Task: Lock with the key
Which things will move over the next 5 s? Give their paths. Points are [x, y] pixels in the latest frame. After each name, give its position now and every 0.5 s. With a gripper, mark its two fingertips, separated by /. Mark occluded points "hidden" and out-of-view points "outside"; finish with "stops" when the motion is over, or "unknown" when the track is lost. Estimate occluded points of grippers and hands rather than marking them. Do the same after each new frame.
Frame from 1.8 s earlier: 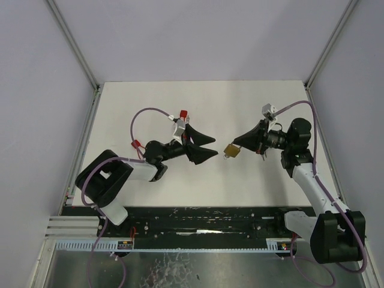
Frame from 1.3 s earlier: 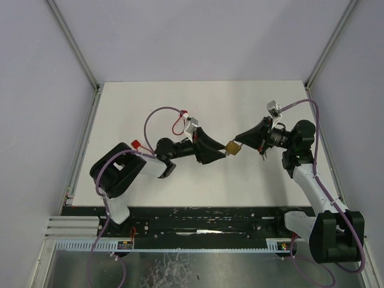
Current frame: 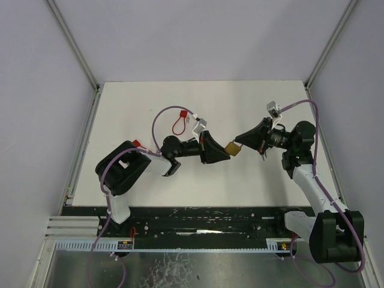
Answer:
brass padlock: [234, 148] [235, 147] [237, 145] [240, 140] [243, 135] [238, 129] [230, 124] [229, 121] stops
robot's left gripper: [231, 152]/[231, 155] [231, 154]/[231, 154] [232, 153]/[232, 154] [227, 144]/[227, 144] [223, 116]/[223, 116] [212, 121]/[217, 117] [193, 109]/[207, 107] [196, 109]/[209, 114] [208, 114]/[217, 123] [249, 132]/[260, 142] [240, 140]/[252, 150]
robot's right gripper: [236, 137]/[236, 137] [236, 138]/[236, 138] [240, 132]/[240, 132] [247, 118]/[247, 118] [248, 124]/[248, 124] [244, 127]/[244, 127] [231, 115]/[231, 115] [226, 109]/[235, 107] [240, 116]/[250, 107] [272, 131]/[285, 126] [275, 136]/[282, 136]

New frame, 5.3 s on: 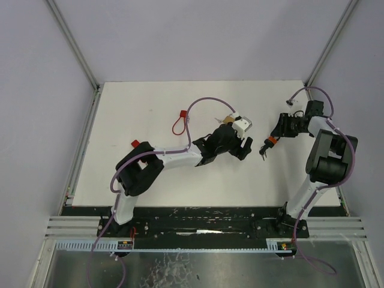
orange padlock: [272, 141] [271, 142] [265, 143] [258, 145] [252, 147] [251, 147] [248, 148] stops
black-headed keys: [263, 153] [263, 153] [257, 151] [251, 151] [245, 153] [244, 154] [239, 154] stops
robot's left gripper: [238, 139]/[250, 149] [237, 139]/[249, 148] [236, 140]/[248, 150] [236, 143]/[246, 157] [233, 134]/[243, 146] [235, 136]/[246, 145] [233, 140]/[244, 146] [231, 139]/[240, 144] [234, 126]/[236, 142] [238, 137]/[236, 153] [242, 139]/[242, 154]
robot's right gripper: [272, 135]/[277, 135] [270, 138]/[274, 139] [265, 142]/[267, 142] [258, 144]/[260, 144] [250, 143]/[253, 142] [252, 145]/[255, 144] [247, 149]/[249, 148] [250, 141]/[252, 140] [258, 125]/[263, 120] [263, 133]/[268, 129] [264, 132]/[269, 128]

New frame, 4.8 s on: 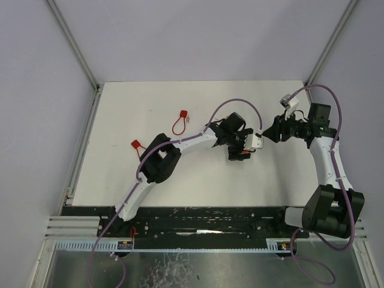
robot's left gripper: [242, 142]/[241, 158] [242, 139]/[242, 152] [241, 141]/[242, 152] [240, 144]/[240, 152] [237, 148]/[236, 156] [237, 146]/[236, 154] [239, 146]/[237, 155] [240, 147]/[238, 155] [241, 146]/[239, 154] [240, 140]/[237, 155] [230, 135]/[230, 154]
robot's right gripper: [263, 133]/[269, 129] [264, 132]/[269, 128] [264, 132]/[269, 128] [264, 132]/[270, 128] [264, 132]/[269, 129] [257, 148]/[261, 139] [251, 163]/[253, 148] [249, 162]/[250, 151] [247, 159]/[247, 156] [249, 152]/[249, 152] [249, 155]/[249, 155]

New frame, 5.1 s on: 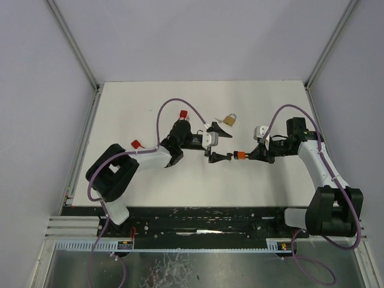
robot's left gripper: [232, 137]/[232, 157] [239, 144]/[238, 160] [239, 150]/[237, 163] [239, 151]/[237, 162] [240, 154]/[238, 163] [240, 156]/[239, 163] [240, 157]/[239, 162] [240, 157]/[239, 163] [240, 157]/[239, 162] [234, 155]/[233, 160] [235, 153]/[235, 158]
robot's right gripper: [249, 156]/[249, 156] [249, 159]/[249, 159] [249, 159]/[249, 159] [249, 159]/[249, 159] [249, 159]/[249, 159] [249, 158]/[249, 158] [249, 158]/[249, 158] [248, 158]/[248, 158] [247, 159]/[247, 157] [253, 158]/[254, 148] [248, 159]/[250, 149]

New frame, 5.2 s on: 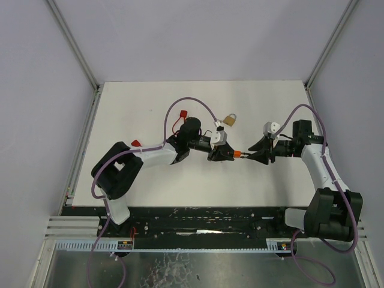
orange padlock: [239, 155] [238, 154] [239, 152] [239, 153] [239, 154] [239, 154] [239, 155] [238, 155] [236, 155] [234, 154] [231, 153]
black-headed keys: hidden hidden hidden [224, 153] [224, 155] [224, 155] [223, 156] [223, 156] [221, 156] [219, 155] [216, 155]
robot's right gripper: [247, 156]/[248, 150] [245, 155]/[245, 155] [246, 153]/[246, 153] [246, 154]/[246, 154] [246, 155]/[246, 155] [247, 155]/[247, 155] [247, 155]/[247, 155] [245, 155]/[245, 155] [243, 155]/[243, 155] [238, 152]/[238, 152] [233, 151]/[233, 151]

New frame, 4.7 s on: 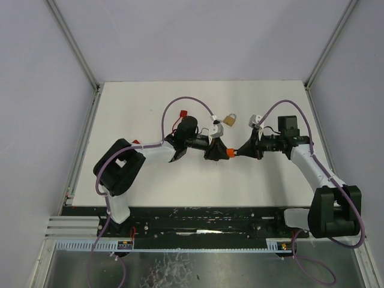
orange padlock: [233, 153] [230, 152] [230, 150] [242, 149] [245, 150] [245, 151] [245, 151] [245, 151] [245, 152] [247, 151] [249, 150]
black-headed keys: [218, 155] [215, 155] [217, 154] [227, 150] [232, 152] stops
robot's left gripper: [231, 153]/[231, 157] [229, 152]/[229, 155] [232, 145]/[232, 153] [225, 139]/[226, 152] [233, 145]/[234, 154] [235, 149]/[235, 154] [235, 148]/[236, 155] [235, 147]/[235, 154] [235, 151]/[235, 152] [236, 147]/[236, 148] [233, 148]/[233, 149]
robot's right gripper: [236, 152]/[236, 152] [233, 152]/[233, 152] [236, 150]/[236, 150] [249, 149]/[249, 149] [251, 150]/[251, 150] [251, 151]/[251, 151] [251, 151]/[251, 151] [251, 151]/[251, 151] [251, 151]/[251, 151] [255, 147]/[255, 147] [253, 151]/[253, 151]

